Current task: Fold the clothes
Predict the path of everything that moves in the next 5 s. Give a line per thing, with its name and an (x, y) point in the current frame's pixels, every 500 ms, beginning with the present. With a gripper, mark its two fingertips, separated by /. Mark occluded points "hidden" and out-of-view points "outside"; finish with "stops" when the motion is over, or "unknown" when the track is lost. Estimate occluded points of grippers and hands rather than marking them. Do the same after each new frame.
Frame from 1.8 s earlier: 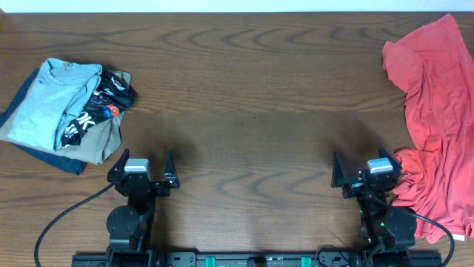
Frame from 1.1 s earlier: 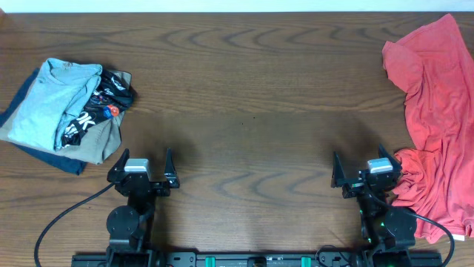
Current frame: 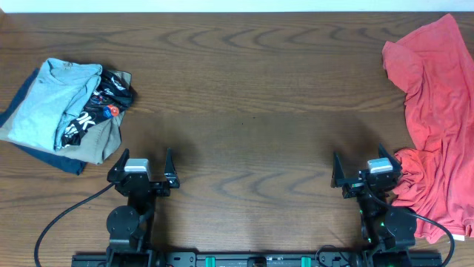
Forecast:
red t-shirt: (438, 128) (438, 128) (438, 128) (438, 128) (438, 128) (438, 128) (438, 128) (438, 128) (438, 128) (424, 132) (393, 135)
robot's left gripper: (129, 151)/(168, 150) (129, 151)/(168, 150) (129, 151)/(168, 150) (129, 151)/(168, 150) (129, 151)/(168, 150) (141, 167)/(177, 165) (140, 169)/(177, 166) (143, 170)/(180, 166) (143, 170)/(180, 166) (143, 170)/(180, 166) (143, 163)/(180, 160)
robot's right gripper: (335, 153)/(376, 146) (335, 153)/(376, 146) (335, 153)/(376, 146) (335, 153)/(376, 146) (335, 152)/(375, 146) (341, 154)/(382, 152) (347, 148)/(387, 149) (383, 148)/(413, 160) (401, 167)/(404, 168) (355, 142)/(355, 142) (263, 119)/(264, 118)

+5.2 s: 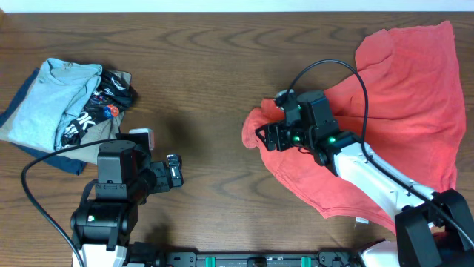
red t-shirt: (379, 135) (379, 135) (379, 135) (379, 135) (355, 129) (286, 117) stops
robot's left gripper: (143, 162)/(180, 159) (157, 150)/(190, 141) (216, 146)/(245, 141) (270, 155)/(282, 154) (224, 128)/(224, 128) (171, 136)/(199, 120) (210, 191)/(242, 180) (246, 200)/(251, 198) (243, 206)/(263, 198) (247, 215)/(268, 209) (244, 211)/(263, 204)
robot's right gripper: (257, 133)/(282, 125) (322, 132)/(358, 132) (343, 147)/(381, 151) (343, 149)/(381, 153) (349, 149)/(387, 156) stops

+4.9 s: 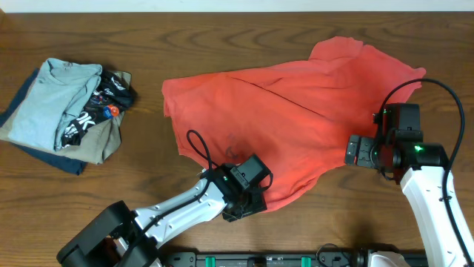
red t-shirt: (286, 117) (286, 115) (287, 112) (284, 113) (284, 113) (277, 118) (267, 127) (259, 134) stops
robot's left gripper: (244, 211)/(263, 205) (250, 205)/(251, 205) (189, 146)/(196, 140) (214, 172)/(227, 166) (247, 179)/(261, 177) (244, 166)/(258, 165) (247, 166)/(248, 166) (197, 180)/(197, 180) (193, 188)/(194, 188) stops
robot's right gripper: (349, 149)/(387, 157) (349, 149)/(387, 157) (349, 149)/(387, 157) (349, 149)/(387, 157) (349, 149)/(387, 157) (349, 149)/(387, 157) (349, 149)/(387, 157) (352, 148)/(389, 159) (346, 165)/(380, 180) (345, 174)/(373, 191) (355, 175)/(367, 187)

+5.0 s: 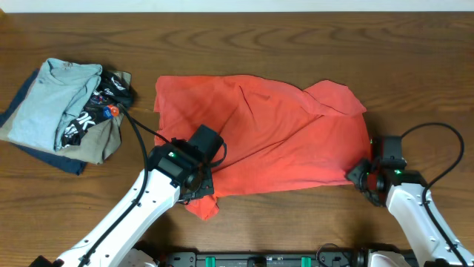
red t-shirt: (257, 137) (258, 133) (261, 137) (263, 141) (264, 142) (263, 143) (262, 142) (261, 142) (261, 142) (264, 145) (264, 145)
robot's left gripper: (193, 189)/(194, 189) (193, 189)/(194, 189) (193, 193)/(203, 192) (194, 199)/(205, 197) (207, 193)/(225, 189) (215, 201)/(216, 201) (210, 206)/(211, 206) (210, 204)/(211, 204) (212, 214)/(214, 214) (207, 215)/(224, 213) (212, 219)/(230, 218)
robot's right gripper: (355, 175)/(367, 187) (397, 157)/(397, 157) (410, 161)/(410, 161) (414, 163)/(414, 163) (414, 163)/(415, 164) (401, 168)/(415, 181) (391, 174)/(405, 188) (392, 171)/(392, 171) (410, 160)/(410, 160) (419, 161)/(419, 161) (419, 161)/(419, 161)

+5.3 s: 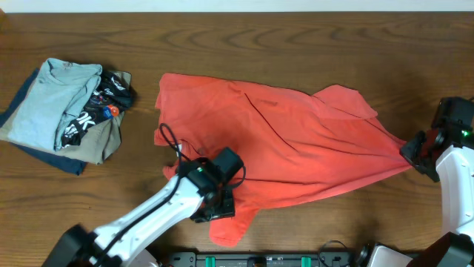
red t-shirt: (264, 145) (266, 140) (268, 135) (279, 124) (290, 128) (291, 105) (274, 19) (288, 73) (300, 119) (300, 126) (299, 126)
robot's left gripper: (212, 214)/(229, 212) (218, 216)/(223, 215) (217, 185)/(218, 185) (182, 124)/(183, 124) (144, 123)/(145, 123) (178, 50)/(179, 50) outside (180, 106)/(181, 105) (194, 202)/(201, 201) (188, 197)/(202, 196) (181, 168)/(202, 163)
robot's right gripper: (419, 161)/(419, 161) (419, 161)/(419, 161) (411, 159)/(411, 159) (457, 122)/(457, 122) outside (466, 47)/(466, 47) outside (459, 85)/(459, 85) (431, 168)/(431, 168) stops

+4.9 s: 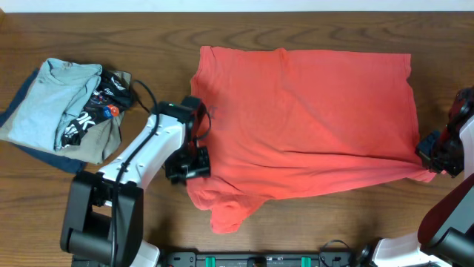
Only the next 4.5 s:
red t-shirt: (300, 126) (298, 127) (298, 123) (298, 106) (298, 107) (297, 108) (295, 112) (295, 112) (298, 110) (301, 108)
robot's left gripper: (187, 181)/(204, 177) (168, 154)/(189, 147) (181, 136)/(181, 136) (155, 109)/(165, 103) (187, 162)/(201, 156) (224, 170)/(230, 170) (273, 196)/(275, 195) (268, 192)/(269, 192) (296, 151)/(297, 151) (274, 182)/(277, 182)
robot's right gripper: (432, 169)/(432, 169) (430, 168)/(430, 168) (428, 165)/(428, 165) (419, 157)/(420, 158) stops

